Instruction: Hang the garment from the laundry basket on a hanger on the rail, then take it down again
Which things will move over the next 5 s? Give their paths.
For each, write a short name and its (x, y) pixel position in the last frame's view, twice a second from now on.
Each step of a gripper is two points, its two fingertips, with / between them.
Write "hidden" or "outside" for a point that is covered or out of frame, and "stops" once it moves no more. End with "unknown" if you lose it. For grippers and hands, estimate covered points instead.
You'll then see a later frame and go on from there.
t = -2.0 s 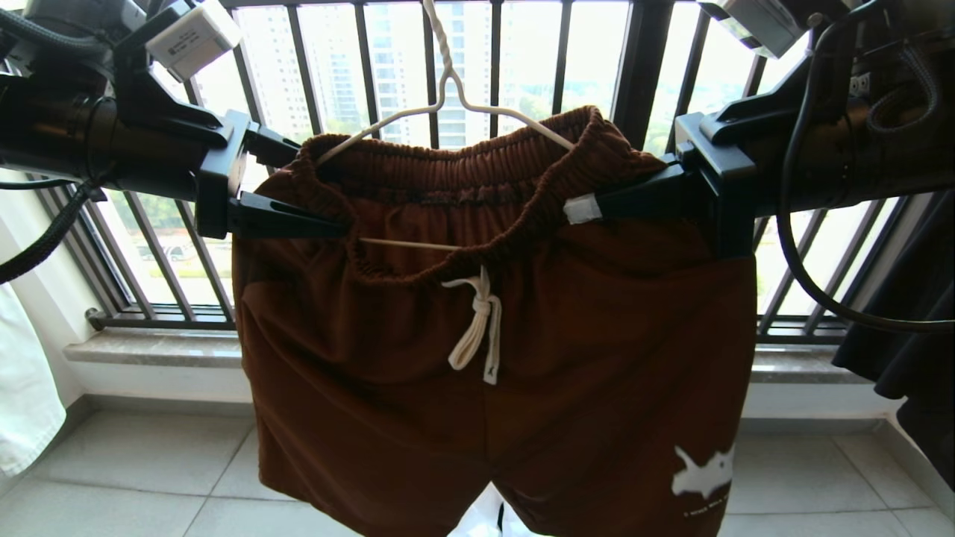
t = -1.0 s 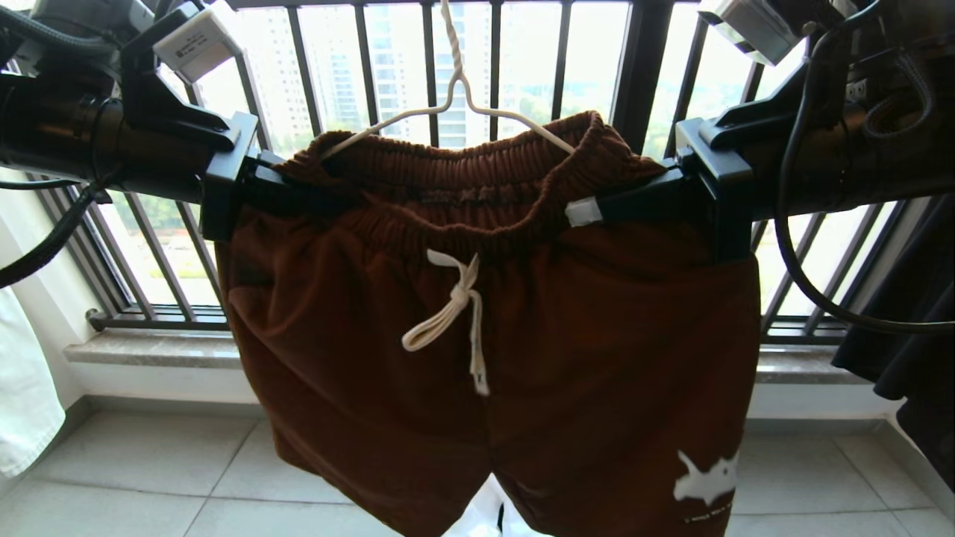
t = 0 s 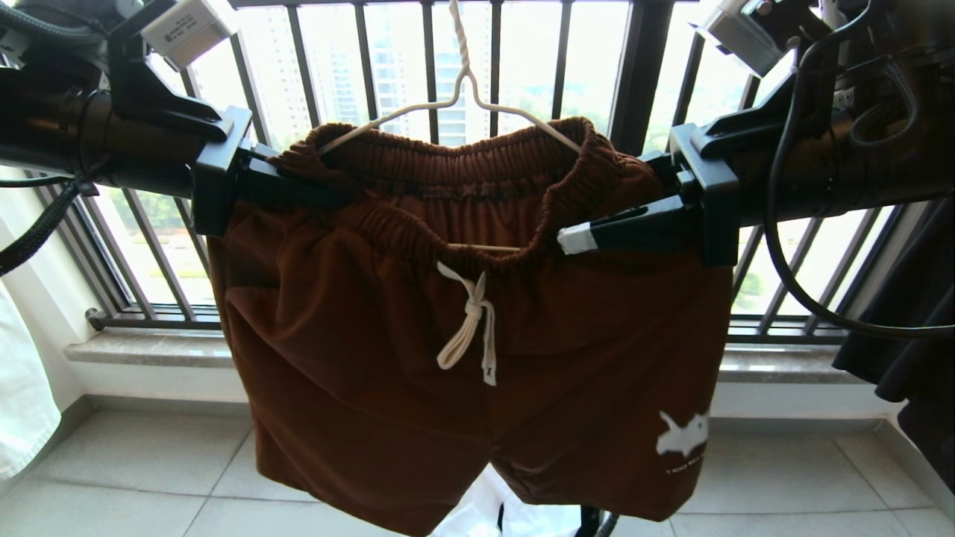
brown shorts: (472, 328) (451, 310) (403, 306) (349, 299) (300, 314) (297, 336) (306, 351) (313, 366) (325, 377) (334, 392) (337, 408)
white wire hanger: (460, 149) (454, 134) (435, 127) (389, 118) (358, 136) (342, 155) (335, 170) (331, 195) (331, 212) (339, 237) (348, 263)
robot's left gripper: (341, 184)/(341, 190) (337, 177)/(338, 182) (322, 171)/(323, 176) (279, 162)/(281, 165) (234, 198)/(235, 201) (202, 227)/(200, 231) (174, 259)/(168, 265) (147, 292)/(139, 301) (125, 308)/(116, 320) (135, 344)/(124, 358) (149, 366)/(139, 379)
robot's right gripper: (557, 235)/(564, 195) (550, 167)/(574, 131) (580, 101)/(618, 90) (647, 128)/(673, 129) (718, 247)/(719, 247) (777, 306)/(778, 306) (805, 327)/(806, 327) (817, 325)/(818, 325) (826, 295)/(827, 295) (811, 280)/(812, 280) (777, 249)/(779, 248)

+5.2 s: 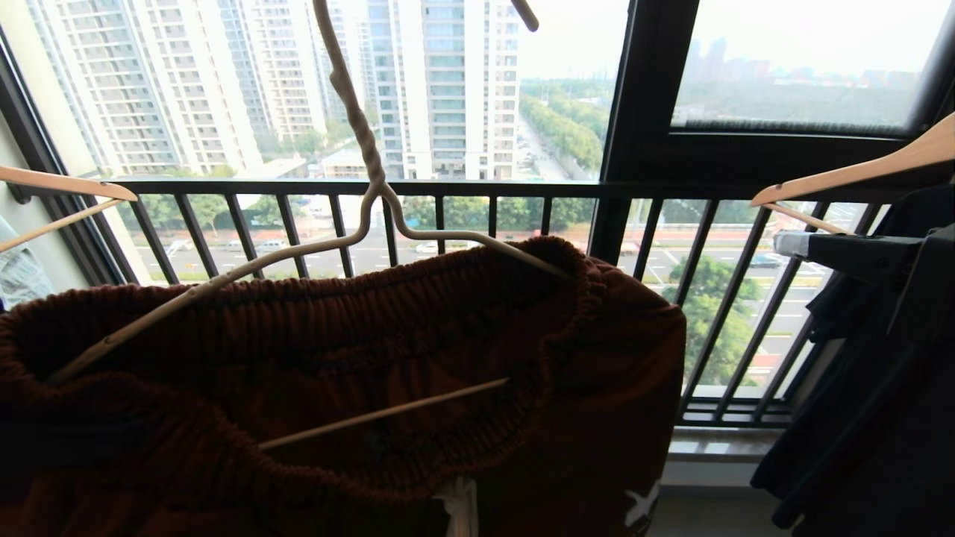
brown shorts: (337, 415) (343, 423) (304, 405) (262, 385) (230, 365) (224, 347) (194, 313) (200, 323) (208, 335) (207, 335) (201, 324)
white wire hanger: (352, 272) (355, 288) (305, 260) (251, 229) (201, 197) (158, 163) (125, 116) (136, 133) (162, 152) (179, 158) (179, 148)
robot's left gripper: (147, 389)/(137, 403) (152, 412)/(141, 427) (144, 435)/(133, 452) (109, 350)/(105, 358) (52, 307)/(51, 313) outside/(1, 262) outside (9, 229)/(12, 231) (40, 233)/(43, 235) (62, 236)/(65, 237) (67, 225)/(70, 226)
robot's right gripper: (773, 243)/(774, 243) (772, 249)/(773, 249) (783, 248)/(784, 247) (808, 228)/(809, 228) (834, 216)/(836, 216) (826, 221)/(827, 220) (818, 223)/(819, 223) (811, 229)/(812, 228) stops

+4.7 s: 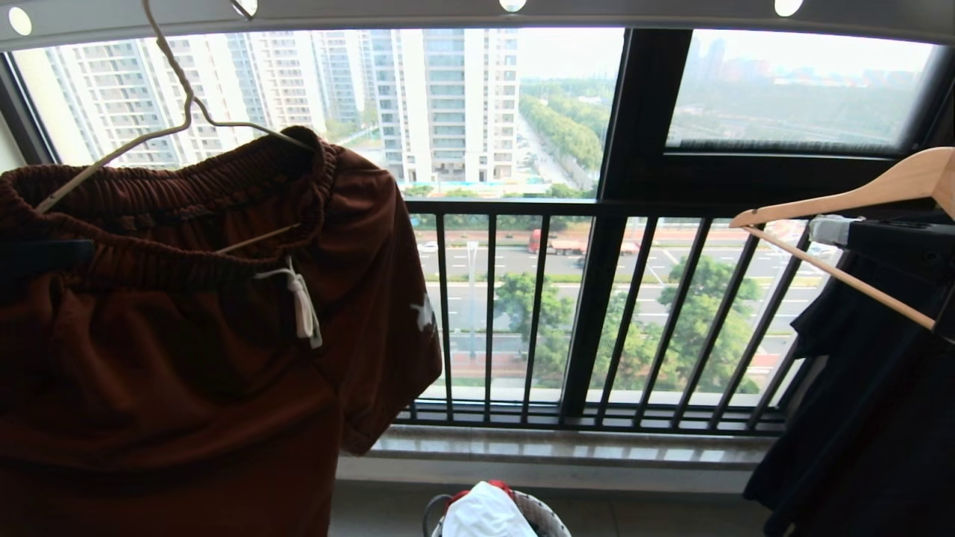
brown shorts: (203, 331) (204, 327) (216, 340) (225, 349) (227, 350) (237, 351) (243, 351) (233, 355) (229, 359) (235, 356) (247, 353)
white wire hanger: (179, 155) (187, 152) (211, 170) (228, 183) (233, 185) (244, 184) (254, 184) (254, 188) (246, 192) (249, 189) (255, 186)
robot's left gripper: (65, 233)/(68, 235) (72, 223)/(75, 225) (102, 243)/(105, 245) (131, 254)/(135, 256) (125, 250)/(140, 258) (84, 241)/(122, 251) (66, 257)/(118, 267) (3, 274)/(60, 296) outside outside outside
robot's right gripper: (809, 230)/(810, 229) (807, 232)/(808, 232) (806, 234)/(807, 234) (803, 234)/(805, 233) (800, 237)/(802, 236) (795, 239)/(796, 239) (791, 238)/(793, 237) (798, 237)/(799, 237) (807, 257)/(808, 257) outside outside

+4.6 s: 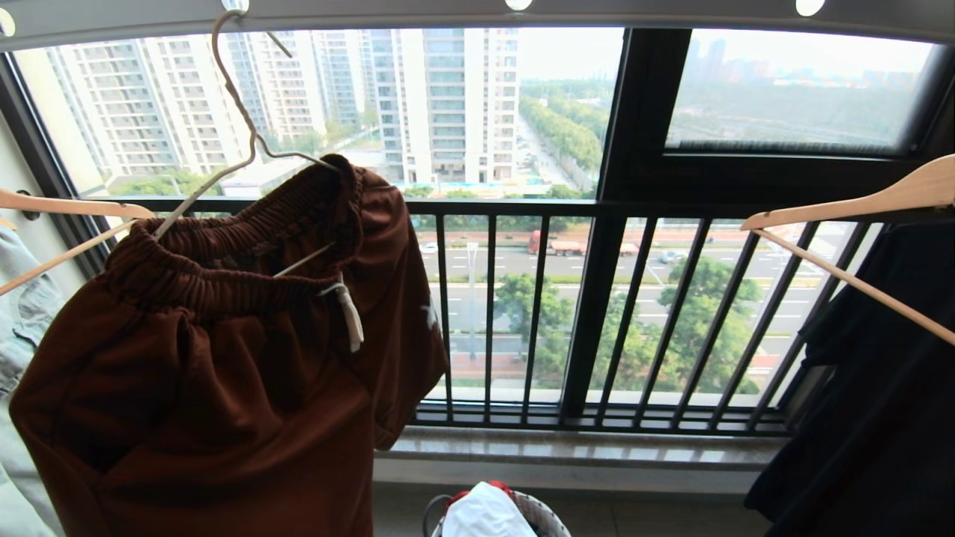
brown shorts: (236, 355) (250, 352) (264, 349) (270, 353) (269, 355) (270, 355) (261, 355) (268, 351) (278, 351) stops
white wire hanger: (249, 188) (257, 185) (264, 182) (271, 186) (267, 188) (267, 188) (258, 188) (262, 184) (271, 184) stops

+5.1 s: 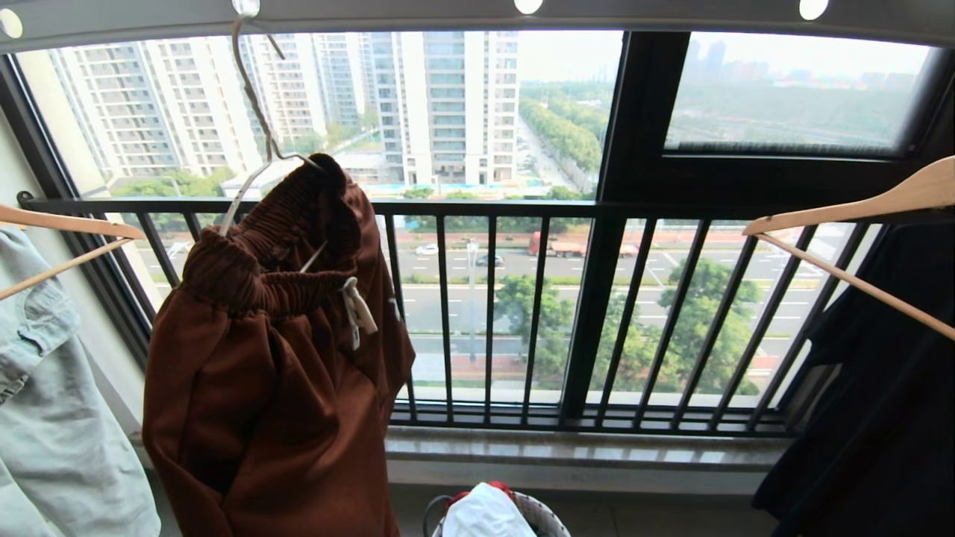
brown shorts: (281, 355) (280, 353) (279, 350) (286, 349) (291, 351) (290, 352) (291, 352) (257, 359) (219, 357) (221, 364) (253, 395)
white wire hanger: (272, 188) (269, 186) (266, 183) (269, 182) (274, 183) (272, 185) (269, 185) (240, 186) (198, 172) (194, 180) (232, 234)
robot's left gripper: outside outside outside (132, 174)/(159, 171) (168, 147)/(250, 145) (203, 139)/(300, 138) (241, 135)/(304, 134) (263, 143)/(268, 143) (224, 118)/(230, 118) (174, 65)/(180, 65) (205, 74)/(211, 74)

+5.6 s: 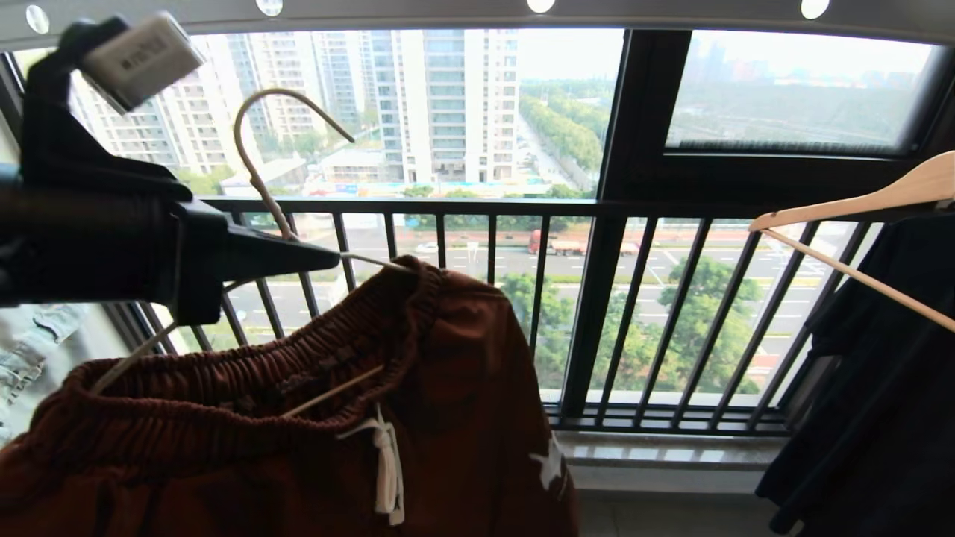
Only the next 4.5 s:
brown shorts: (291, 433) (363, 459) (422, 475) (452, 471) (462, 460) (465, 453) (468, 446) (464, 434) (466, 428) (469, 427)
white wire hanger: (278, 298) (369, 362) (435, 405) (457, 406) (463, 389) (464, 379) (463, 369) (457, 353) (457, 344) (458, 343)
robot's left gripper: (321, 240)/(325, 241) (413, 336)/(415, 338) (466, 359)/(468, 361) (473, 375)/(475, 376) (480, 358)/(482, 360) (479, 342)/(482, 344) (479, 337)/(481, 339) (473, 315)/(476, 316) (474, 309)/(476, 310) (474, 307)/(477, 308)
robot's right gripper: outside outside outside outside outside (865, 220)/(866, 219) (652, 284)/(653, 283) (585, 329)/(586, 329) (537, 351)/(564, 342) (517, 348)/(565, 336)

